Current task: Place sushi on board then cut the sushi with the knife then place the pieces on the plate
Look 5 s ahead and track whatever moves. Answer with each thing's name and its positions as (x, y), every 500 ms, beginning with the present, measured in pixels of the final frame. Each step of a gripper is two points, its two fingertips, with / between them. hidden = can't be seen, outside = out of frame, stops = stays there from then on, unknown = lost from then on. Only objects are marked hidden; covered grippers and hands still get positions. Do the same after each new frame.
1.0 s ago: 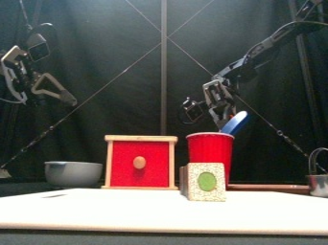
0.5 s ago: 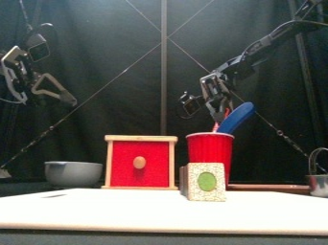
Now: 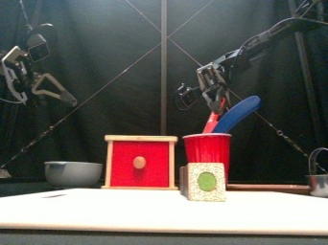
red plastic knife: (209, 131) (208, 126) (220, 107) (232, 88) (232, 81) (223, 83) (214, 85) (199, 88) (198, 73) (208, 87) (212, 93)
blue plastic knife: (228, 122) (219, 136) (220, 139) (221, 142) stops
robot's left gripper: (71, 99)/(71, 99) (71, 99)/(71, 98) (73, 97)/(72, 96) (78, 89)/(78, 89) (80, 84)/(80, 83) (81, 82)/(81, 81) (80, 83)/(80, 83) (79, 85)/(79, 84) (79, 84)/(79, 84) (78, 83)/(78, 83) (78, 81)/(78, 81)
robot's right gripper: (213, 110)/(214, 113) (213, 106)/(214, 108) (223, 90)/(224, 93) (248, 65)/(249, 68) (250, 53)/(250, 56) (243, 55)/(242, 58) (238, 71)/(238, 73) (227, 69)/(226, 71) (227, 61)/(226, 63) (240, 79)/(240, 82) (244, 79)/(243, 81)

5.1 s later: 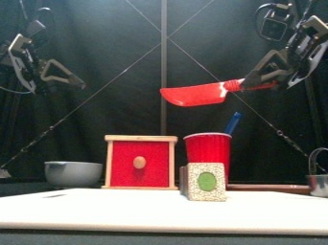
red plastic knife: (213, 93) (213, 96) (213, 95) (209, 96) (202, 97) (197, 97) (196, 96) (197, 96) (201, 99) stops
robot's left gripper: (78, 81)/(78, 81) (77, 79)/(77, 79) (87, 74)/(85, 71) (98, 78)/(89, 61) (105, 81)/(95, 63) (117, 81)/(107, 64) (126, 94)/(119, 79) (146, 107)/(142, 95) (158, 111)/(155, 101) (152, 108)/(150, 96) (161, 109)/(160, 98)
robot's right gripper: (244, 80)/(243, 82) (245, 83)/(245, 85) (247, 79)/(246, 82) (241, 79)/(240, 81) (232, 81)/(231, 84) (230, 82)/(230, 84) (229, 81)/(229, 83) (230, 81)/(229, 83) (233, 83)/(233, 85) stops

